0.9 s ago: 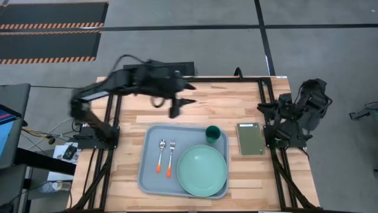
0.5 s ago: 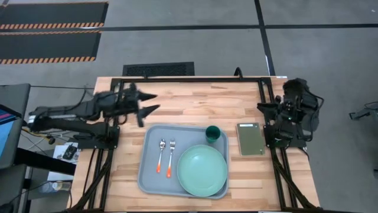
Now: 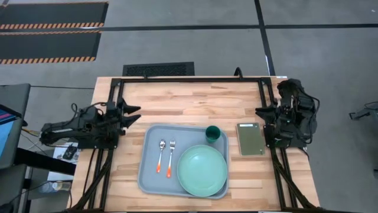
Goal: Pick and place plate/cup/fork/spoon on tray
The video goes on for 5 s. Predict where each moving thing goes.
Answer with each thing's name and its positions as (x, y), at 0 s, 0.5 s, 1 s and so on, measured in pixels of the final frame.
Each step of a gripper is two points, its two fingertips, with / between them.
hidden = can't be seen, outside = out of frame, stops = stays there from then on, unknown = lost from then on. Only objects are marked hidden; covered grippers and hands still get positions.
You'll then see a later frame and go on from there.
robot's left gripper: (141, 108)/(141, 115) (146, 114)/(147, 121) (147, 114)/(147, 121) (147, 115)/(147, 122) (148, 120)/(147, 128) (148, 124)/(147, 133) (147, 119)/(148, 127) stops
robot's right gripper: (256, 112)/(256, 109) (253, 118)/(253, 114) (248, 129)/(248, 127) (231, 120)/(231, 114) (246, 117)/(244, 112) (239, 122)/(238, 117) (236, 126)/(235, 121) stops

